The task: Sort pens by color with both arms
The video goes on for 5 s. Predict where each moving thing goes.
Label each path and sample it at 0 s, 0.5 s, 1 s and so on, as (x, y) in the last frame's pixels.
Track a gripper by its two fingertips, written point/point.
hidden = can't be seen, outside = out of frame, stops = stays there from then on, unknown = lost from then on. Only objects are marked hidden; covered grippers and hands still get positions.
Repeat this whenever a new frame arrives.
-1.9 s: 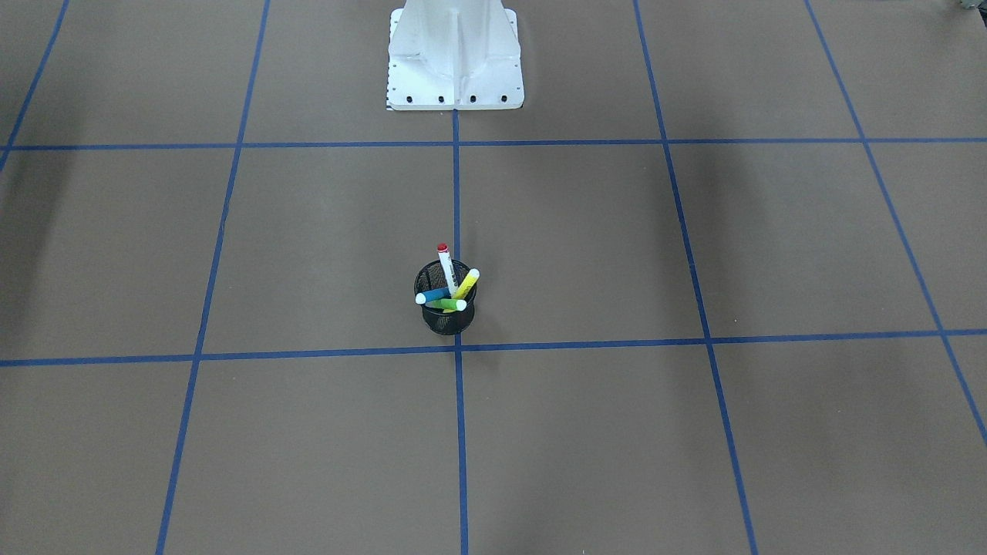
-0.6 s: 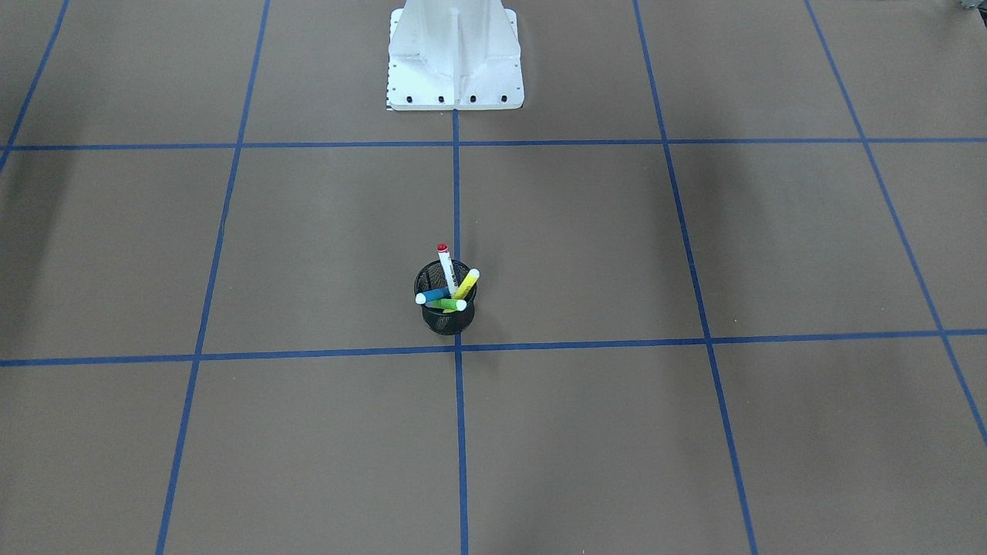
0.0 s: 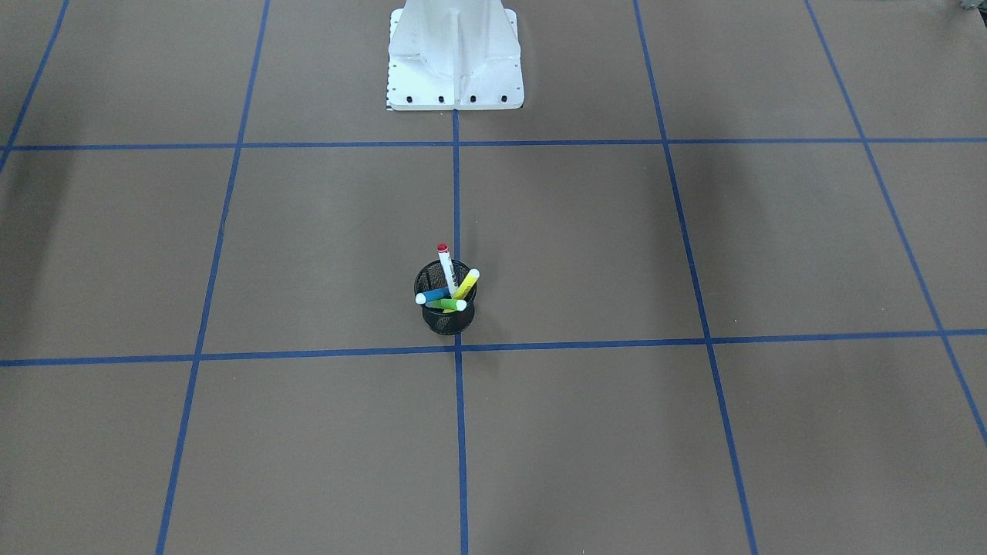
robot's left gripper: outside outside outside outside/(976, 243) outside/(960, 256) (930, 299)/(860, 266) (725, 285)/(667, 245) (608, 287)/(552, 248) (597, 293)/(541, 255) stops
robot's right gripper: outside outside outside outside outside outside outside outside outside (101, 260)/(53, 248) (204, 268)/(153, 249)

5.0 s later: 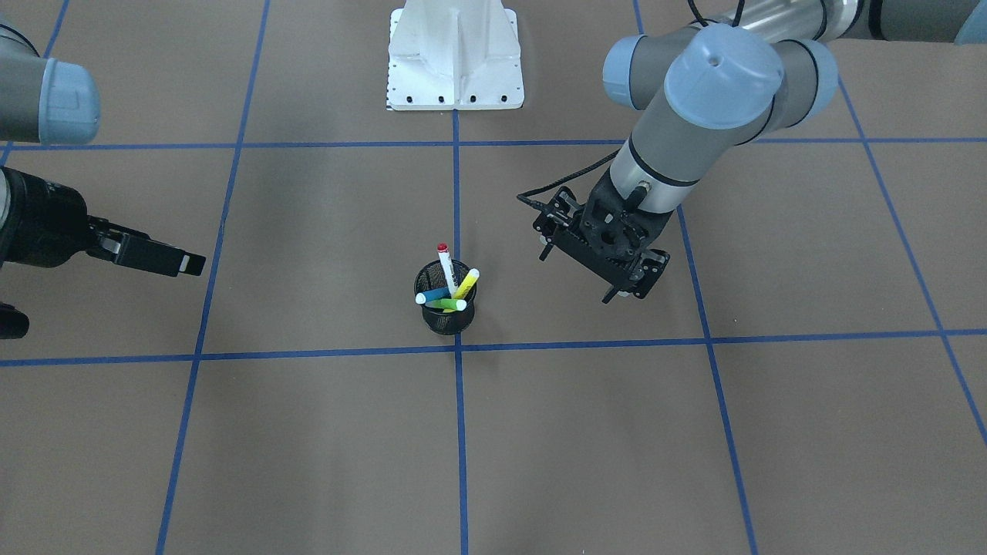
robot's left gripper: (604, 298)/(547, 259) (604, 297)/(547, 258) (604, 298)/(546, 258) (612, 301)/(554, 262) (625, 306)/(566, 268) (634, 309)/(576, 270) stops
robot's right gripper: (200, 266)/(148, 247) (274, 281)/(220, 258) (334, 301)/(278, 277) (414, 313)/(355, 291) (435, 305)/(377, 284) (440, 301)/(385, 282) (432, 310)/(384, 294) (434, 309)/(394, 296) (440, 302)/(404, 292) (432, 300)/(414, 295) (427, 304)/(416, 300)

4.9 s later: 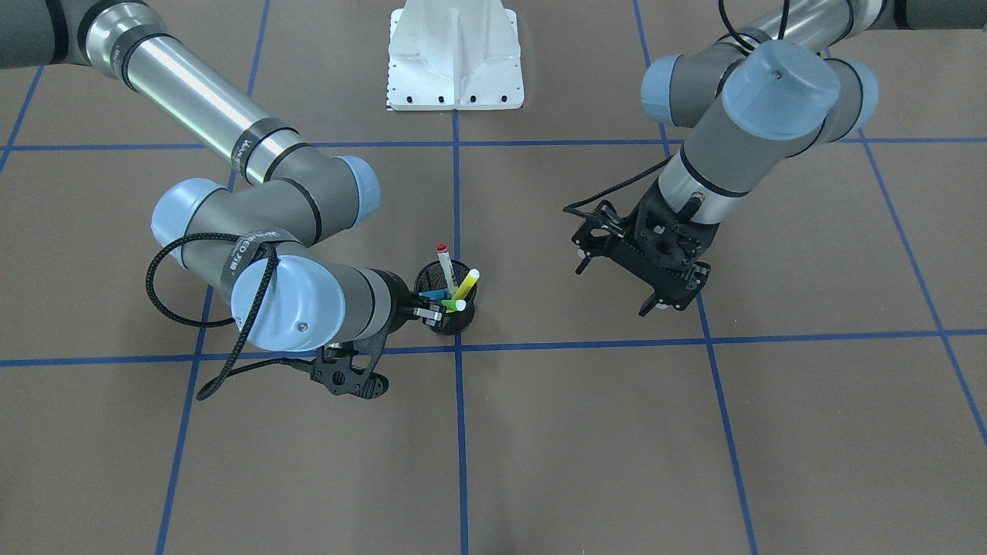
blue pen: (440, 296) (448, 288) (442, 288) (405, 335) (347, 421) (289, 508) (305, 508) (341, 483) (362, 471) (380, 462) (385, 457)
red and white marker: (450, 281) (466, 293) (465, 285) (460, 276) stops
robot's left gripper: (639, 310)/(582, 272) (640, 311)/(583, 273) (643, 311)/(585, 274) (644, 311)/(587, 274) (644, 310)/(586, 275) (646, 312)/(588, 277) (654, 316)/(597, 283) (661, 323)/(604, 291) (670, 331)/(613, 299) stops
robot's right gripper: (426, 304)/(415, 301) (438, 290)/(426, 287) (417, 279)/(404, 278) (365, 329)/(350, 328) (315, 444)/(299, 442) (279, 491)/(263, 488) (309, 451)/(294, 449) (345, 437)/(331, 435) (374, 436)/(360, 435) (385, 427)/(372, 426) (405, 421)/(376, 420)

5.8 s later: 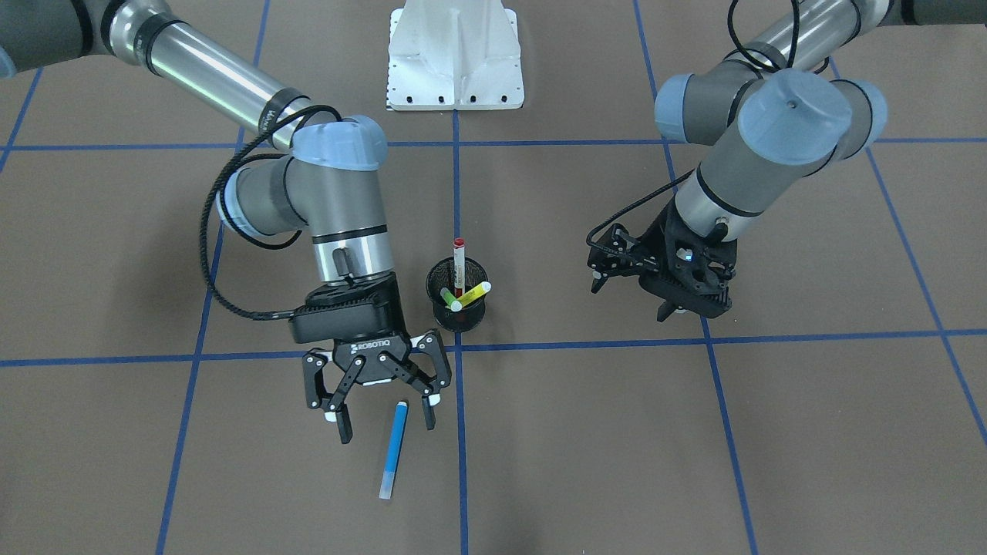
red and white marker: (460, 276) (460, 276) (460, 276) (460, 276) (460, 276) (460, 276) (460, 272) (461, 269) (475, 223) (488, 240) (498, 279)
robot's left gripper: (656, 316)/(596, 290) (593, 284)/(530, 266) (528, 247)/(463, 234) (496, 252)/(435, 244) (485, 253)/(433, 247) (480, 253)/(442, 248) (479, 253)/(454, 251) (468, 246)/(457, 246) (483, 199)/(472, 199) (492, 132)/(480, 131) (503, 185)/(491, 183)
robot's right gripper: (429, 430)/(352, 442) (312, 473)/(223, 487) (193, 473)/(107, 485) (178, 466)/(93, 480) (178, 465)/(95, 478) (180, 465)/(96, 478) stops

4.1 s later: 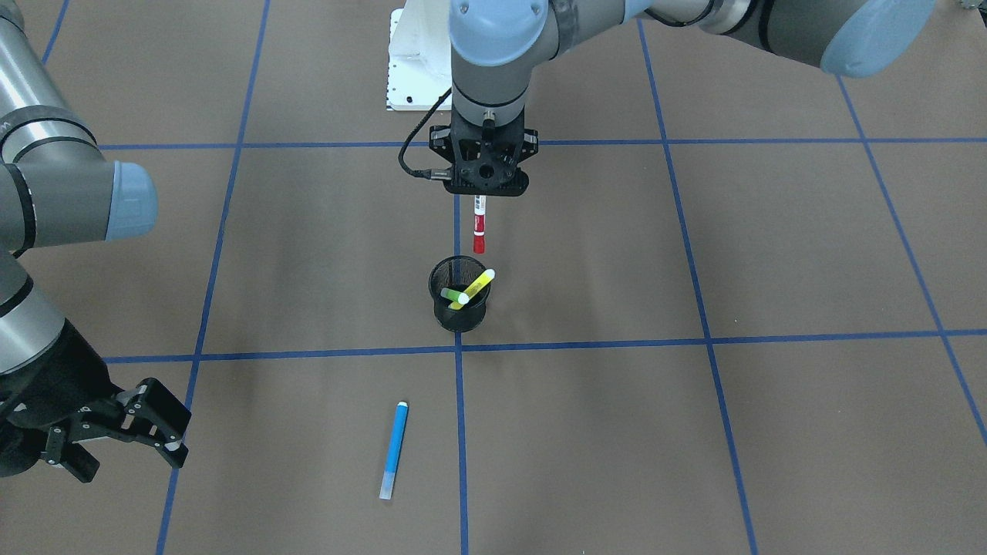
red and white marker: (480, 210) (490, 250) (501, 289) (506, 361) (487, 430) (470, 458) (456, 459) (451, 463) stops
robot's left gripper: (487, 176)/(475, 176) (494, 134)/(482, 133) (507, 212)/(494, 210) (519, 331)/(506, 330) (492, 402)/(478, 402) (475, 413)/(463, 413) (461, 417)/(449, 417) (459, 426)/(448, 426) (477, 424)/(428, 425) (492, 436)/(422, 436) (565, 465)/(490, 464)
robot's right gripper: (181, 463)/(98, 476) (184, 460)/(101, 474) (185, 460)/(102, 475) (186, 461)/(102, 476) (186, 462)/(102, 476) (187, 464)/(103, 478) (185, 465)/(101, 479) (181, 469)/(96, 482) (181, 470)/(96, 483) (185, 469)/(101, 484) (239, 448)/(163, 464)

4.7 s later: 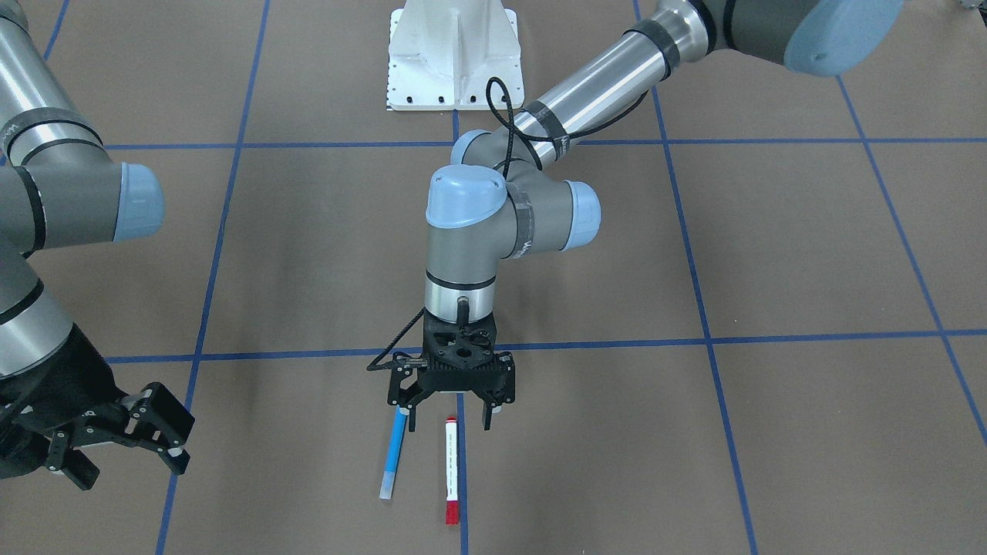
robot's left gripper: (511, 447)/(438, 449) (602, 466)/(526, 464) (686, 475)/(609, 470) (749, 463)/(675, 453) (747, 446)/(672, 433) (740, 444)/(663, 429) (733, 441)/(655, 424) (725, 439)/(648, 422) stops
robot's right gripper: (196, 467)/(115, 481) (271, 425)/(196, 444) (353, 342)/(279, 361) (391, 295)/(320, 313) (430, 295)/(362, 308) (477, 296)/(411, 306) (480, 289)/(421, 302) (463, 297)/(427, 306) (465, 299)/(431, 308) (467, 296)/(440, 304) (463, 300)/(445, 304)

